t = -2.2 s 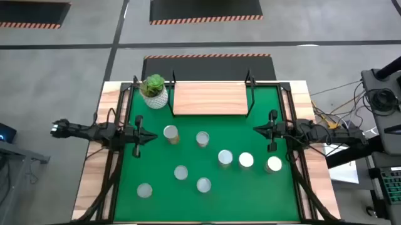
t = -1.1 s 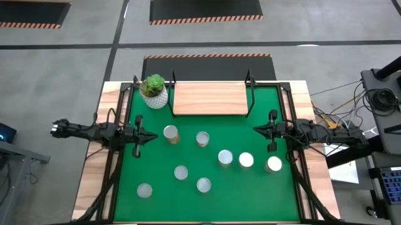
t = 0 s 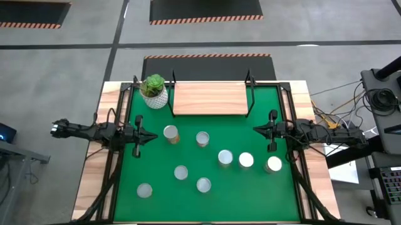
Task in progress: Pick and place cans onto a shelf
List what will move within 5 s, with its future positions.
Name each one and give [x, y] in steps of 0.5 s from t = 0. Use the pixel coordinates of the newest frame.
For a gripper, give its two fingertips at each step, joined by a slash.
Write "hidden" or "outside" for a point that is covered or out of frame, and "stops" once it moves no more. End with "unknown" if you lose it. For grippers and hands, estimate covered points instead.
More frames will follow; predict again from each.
robot's left gripper: [157, 136]/[157, 136] [148, 128]/[148, 128] [143, 125]/[143, 125] [143, 125]/[143, 125] [138, 121]/[138, 121] [132, 118]/[132, 118] [130, 117]/[130, 117] stops
robot's right gripper: [251, 131]/[251, 131] [251, 132]/[251, 132] [251, 129]/[251, 129] [248, 123]/[248, 123] [240, 132]/[240, 132] [239, 149]/[239, 149] [230, 157]/[230, 156] [228, 164]/[228, 151] [229, 165]/[228, 149] [224, 166]/[223, 153] [222, 165]/[222, 152]

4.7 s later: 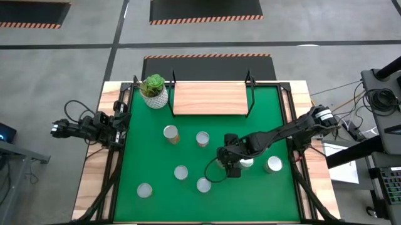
green-labeled can: [223, 160] [214, 152] [202, 118] [197, 101] [198, 101] [198, 101] [192, 99] [188, 98] [187, 99] [187, 99] [186, 95]
robot's right gripper: [224, 166]/[223, 153] [219, 159]/[219, 146] [202, 112]/[206, 100] [196, 102]/[201, 91] [195, 100]/[201, 89] [209, 100]/[212, 90] [206, 103]/[206, 103] [195, 97]/[195, 97] [186, 89]/[186, 89] [185, 90]/[185, 90] [186, 95]/[186, 95]

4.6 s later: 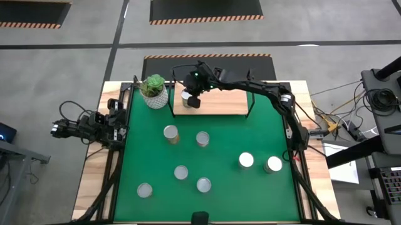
green-labeled can: [187, 99] [186, 94] [185, 89] stops
robot's left gripper: [125, 111]/[125, 111] [125, 111]/[125, 111] [124, 110]/[124, 110] [123, 110]/[123, 110] [124, 110]/[124, 110] [124, 117]/[124, 117] [139, 122]/[139, 122] [160, 122]/[160, 122] [174, 134]/[174, 134] [170, 139]/[170, 139] [167, 135]/[174, 141]
robot's right gripper: [186, 90]/[186, 90] [186, 95]/[186, 95] [184, 85]/[184, 85] [182, 83]/[182, 83] [181, 118]/[181, 117] [204, 140]/[204, 140] [222, 127]/[222, 127] [224, 127]/[224, 127] stops

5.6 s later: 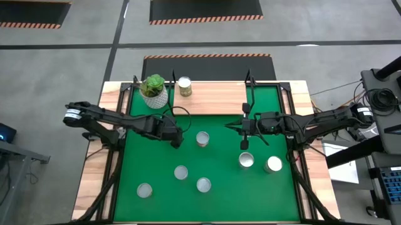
orange-labeled can: hidden [172, 134] hidden [187, 138] [195, 113] [193, 103] [188, 102] stops
robot's left gripper: [165, 128]/[177, 137] [164, 127]/[176, 136] [167, 130]/[177, 137] [180, 130]/[189, 139] [187, 100]/[196, 109] [187, 97]/[196, 106] [183, 93]/[193, 101] [184, 93]/[194, 101] [184, 94]/[194, 102] [183, 94]/[194, 104] [188, 89]/[197, 101]

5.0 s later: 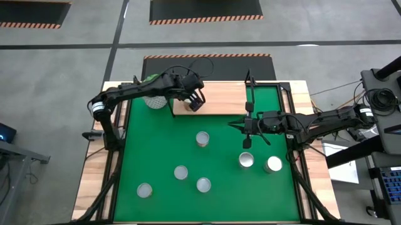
robot's left gripper: [187, 88]/[197, 100] [192, 96]/[193, 97] [187, 97]/[187, 97] [180, 95]/[180, 95] [183, 93]/[183, 93] [209, 131]/[209, 131] [194, 129]/[194, 129] stops
robot's right gripper: [228, 124]/[228, 124] [228, 124]/[228, 124] [228, 124]/[228, 124] [228, 124]/[228, 124] [228, 124]/[228, 124] [229, 136]/[229, 136] [248, 148]/[248, 148] [254, 148]/[254, 146] [246, 156]/[247, 147] [245, 157]/[245, 153] [244, 157]/[244, 157]

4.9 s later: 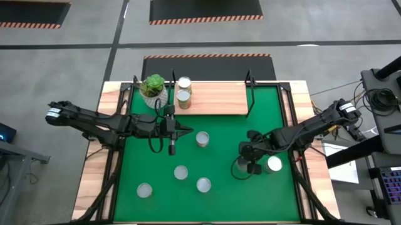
silver-topped can: [244, 163] [244, 164] [244, 164] [244, 164] [243, 164] [237, 163] [229, 161] [221, 142] [211, 122] [204, 105] [206, 103]
robot's left gripper: [193, 130]/[193, 130] [193, 130]/[193, 130] [193, 130]/[193, 130] [193, 130]/[193, 130] [193, 130]/[193, 130] [193, 130]/[193, 130] [193, 130]/[193, 130] [191, 127]/[191, 127] [180, 119]/[180, 119] [173, 118]/[173, 118] [174, 119]/[174, 119]
robot's right gripper: [244, 157]/[244, 157] [245, 156]/[245, 156] [251, 161]/[253, 157] [248, 161]/[251, 154] [245, 159]/[245, 159] [239, 157]/[239, 157] [232, 154]/[232, 154] [227, 135]/[227, 135] [214, 110]/[214, 110] [208, 97]/[208, 97] [209, 94]/[209, 94]

